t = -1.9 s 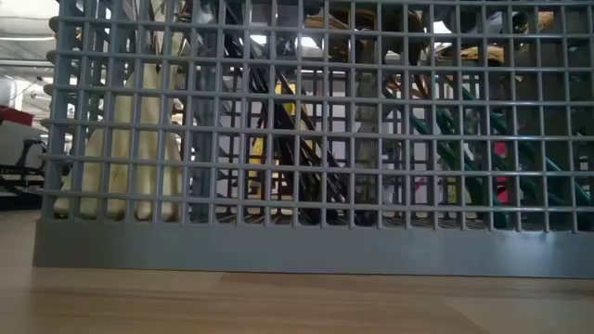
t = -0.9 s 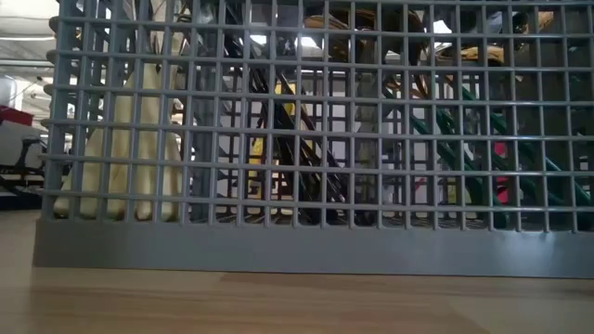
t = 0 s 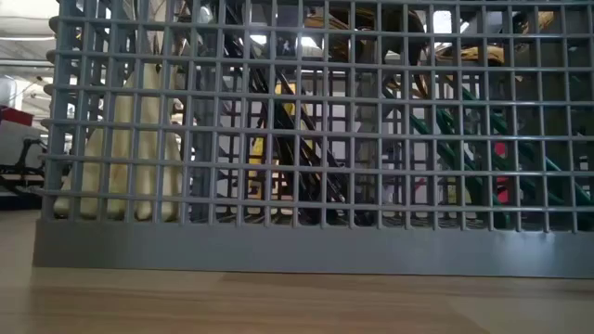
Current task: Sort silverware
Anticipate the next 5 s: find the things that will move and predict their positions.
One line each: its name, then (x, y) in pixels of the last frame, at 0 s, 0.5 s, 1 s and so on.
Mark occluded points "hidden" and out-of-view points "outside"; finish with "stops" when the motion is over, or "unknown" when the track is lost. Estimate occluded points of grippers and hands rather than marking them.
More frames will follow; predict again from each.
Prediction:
gray plastic cutlery basket: (320, 135) (320, 135) (320, 135) (320, 135) (320, 135) (320, 135) (320, 135) (320, 135) (324, 135) (336, 135) (336, 135)
cream-handled utensil: hidden hidden hidden (509, 104) (509, 104) (509, 104) (509, 104) (509, 104) (511, 104) (520, 105) (521, 105)
black-handled utensil: hidden hidden (306, 109) (305, 112) (304, 113) (304, 113) (304, 113) (304, 113) (308, 113) (319, 113) (319, 113)

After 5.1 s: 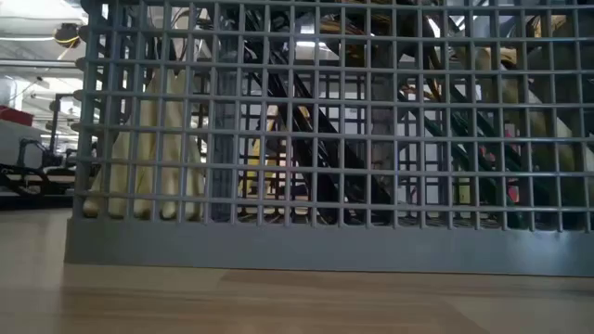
cream-handled utensil: (522, 105) (537, 83) hidden hidden hidden (184, 23) (187, 48) (191, 80) (195, 111) stops

